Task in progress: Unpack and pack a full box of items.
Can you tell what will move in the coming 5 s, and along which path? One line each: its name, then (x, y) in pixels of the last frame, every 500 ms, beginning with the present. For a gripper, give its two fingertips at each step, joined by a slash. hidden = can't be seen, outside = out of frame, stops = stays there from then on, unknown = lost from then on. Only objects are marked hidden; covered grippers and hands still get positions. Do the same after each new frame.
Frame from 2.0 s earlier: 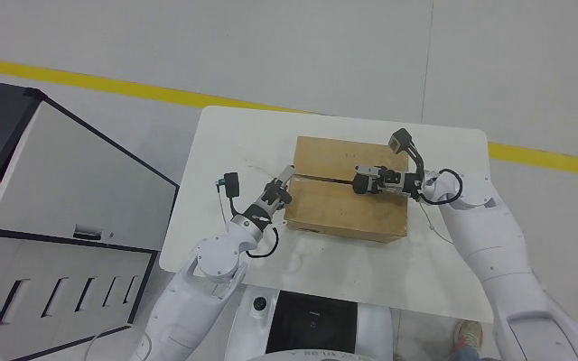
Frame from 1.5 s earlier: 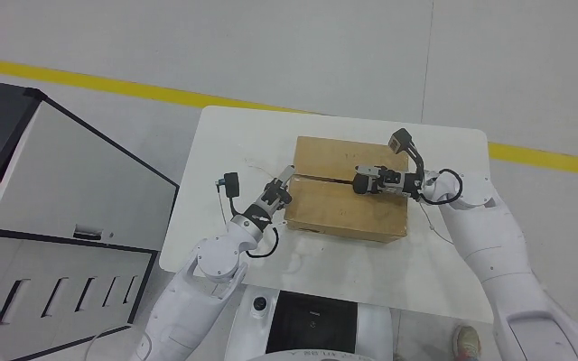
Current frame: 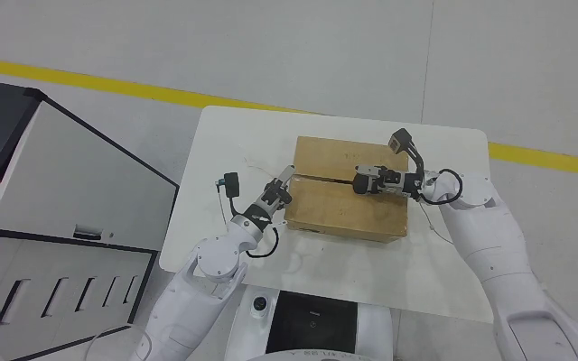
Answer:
clear packing tape strip: (291, 182) (291, 182) (291, 182) (291, 182) (291, 182) (291, 182) (291, 182) (291, 182) (287, 180) (283, 178) (279, 175)
robot's left gripper: (284, 192)/(292, 164) (284, 192)/(292, 164) (285, 191)/(290, 163) (265, 176)/(256, 150) (179, 179)/(172, 167) (174, 176)/(167, 166) (174, 176)/(167, 166) (173, 172)/(166, 162) (177, 162)/(173, 161) (197, 160)/(202, 162) (218, 162)/(226, 163)
robot's right gripper: (357, 167)/(353, 184) (357, 167)/(353, 183) (354, 168)/(350, 184) (352, 168)/(348, 185) (350, 169)/(347, 184) (350, 169)/(347, 184) (350, 169)/(347, 184) (350, 169)/(347, 184) (360, 162)/(353, 175) (366, 161)/(357, 174) (369, 159)/(359, 173)

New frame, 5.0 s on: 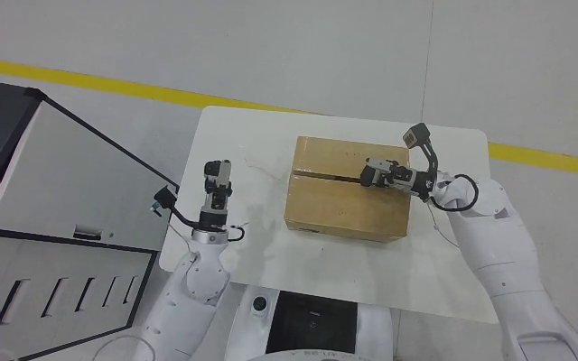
clear packing tape strip: (279, 175) (273, 175) (273, 175) (274, 174) (277, 168) (277, 165) (276, 162) (290, 153) (308, 157) (325, 161) (333, 163)
robot's left gripper: (218, 162)/(226, 163) (241, 155)/(277, 189) (226, 144)/(270, 175) (247, 157)/(286, 189) (249, 150)/(290, 177) (235, 146)/(282, 162) (220, 133)/(274, 143) (235, 115)/(293, 135) (273, 111)/(333, 144) (265, 107)/(323, 138) (228, 108)/(283, 141)
robot's right gripper: (369, 159)/(359, 173) (369, 159)/(359, 173) (369, 159)/(359, 173) (369, 159)/(359, 173) (369, 159)/(359, 173) (369, 159)/(359, 173) (369, 159)/(359, 173) (369, 159)/(359, 173) (369, 159)/(359, 173) (369, 159)/(359, 173) (406, 136)/(385, 148)

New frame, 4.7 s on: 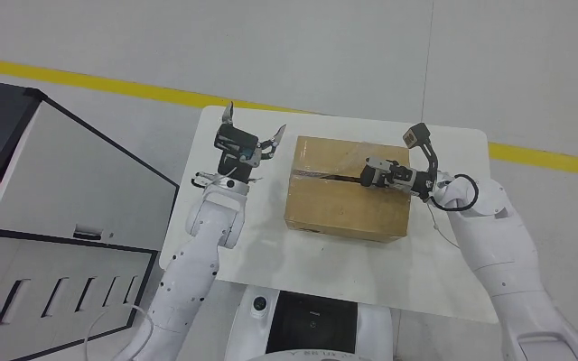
clear packing tape strip: (332, 162) (334, 163) (335, 163) (335, 163) (332, 163) (332, 163) (334, 165) (336, 167) (343, 172) (349, 176) (349, 176)
robot's left gripper: (229, 101)/(290, 128) (229, 108)/(284, 142) stops
robot's right gripper: (369, 159)/(359, 173) (424, 126)/(411, 137) (389, 131)/(387, 150) (375, 129)/(374, 149) (365, 130)/(364, 143) (351, 127)/(358, 133) (311, 158)/(311, 158) (320, 163)/(320, 163) (338, 172)/(338, 172) (353, 178)/(353, 178) (371, 183)/(372, 183)

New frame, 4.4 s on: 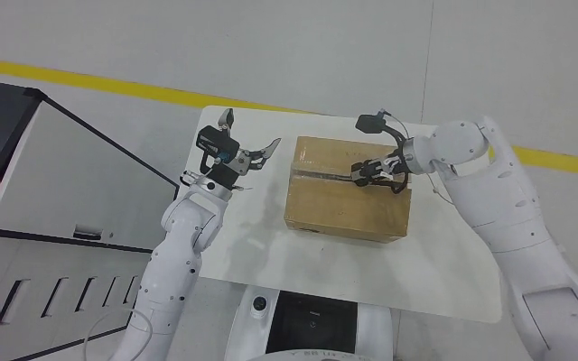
robot's right gripper: (349, 178)/(350, 178) (368, 182)/(368, 182) (394, 171)/(394, 171) (394, 154)/(394, 154) (354, 172)/(354, 172) (379, 170)/(380, 170) (417, 159)/(418, 159) (438, 163)/(439, 169) (439, 162)/(439, 171) (439, 162)/(439, 172) (458, 156)/(438, 169)

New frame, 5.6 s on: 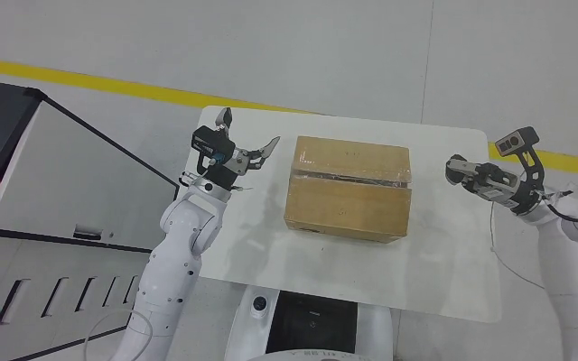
robot's right gripper: (446, 162)/(446, 162) (443, 168)/(426, 184) (443, 164)/(423, 187) (419, 175)/(416, 178) (414, 178)/(412, 182) (413, 177)/(413, 177) (420, 171)/(420, 172) (421, 175)/(421, 175) (416, 186)/(416, 186) stops

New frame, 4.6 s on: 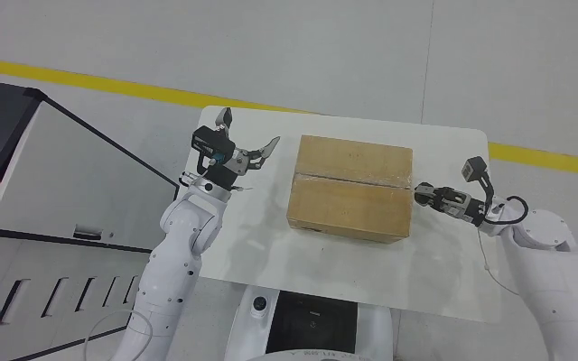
robot's right gripper: (414, 188)/(414, 188) (415, 185)/(415, 185) (427, 173)/(427, 173) (423, 187)/(423, 187) (416, 193)/(416, 193) (415, 194)/(415, 195) (412, 195)/(412, 195) (409, 195)/(409, 196) (413, 194)/(413, 194) (425, 190)/(425, 192) (425, 161)/(425, 161)

